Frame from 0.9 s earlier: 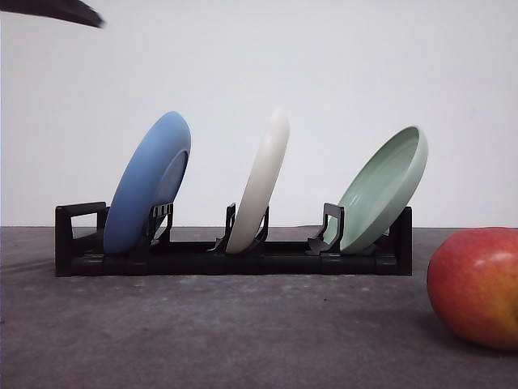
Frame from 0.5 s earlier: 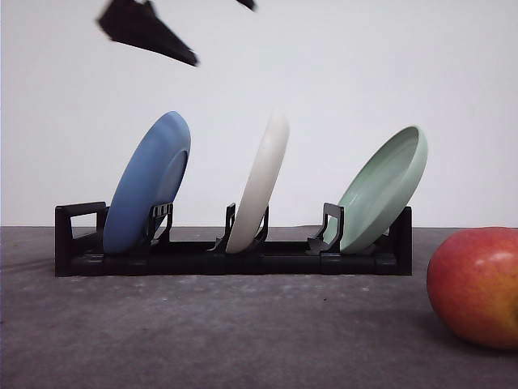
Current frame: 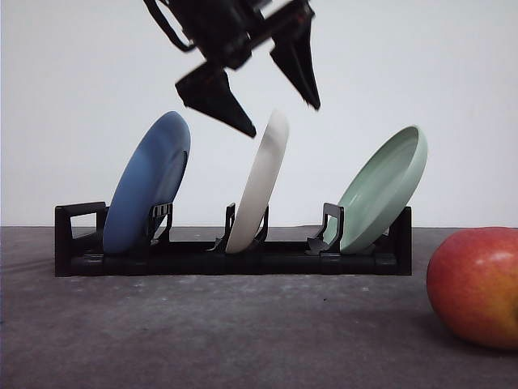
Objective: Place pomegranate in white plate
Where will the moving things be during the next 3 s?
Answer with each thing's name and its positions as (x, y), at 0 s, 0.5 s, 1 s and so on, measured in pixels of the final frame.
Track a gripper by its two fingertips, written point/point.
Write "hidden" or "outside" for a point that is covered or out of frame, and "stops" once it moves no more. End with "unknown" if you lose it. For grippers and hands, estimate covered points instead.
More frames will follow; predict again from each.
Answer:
white plate: (259, 182) (259, 182) (261, 171) (258, 141) (231, 200) (203, 258) (178, 313)
robot's left gripper: (281, 134)/(327, 110) (299, 135)/(312, 130) (305, 134)/(305, 134) (309, 39)/(309, 39) outside (225, 157)/(225, 157) (267, 329)/(286, 348)

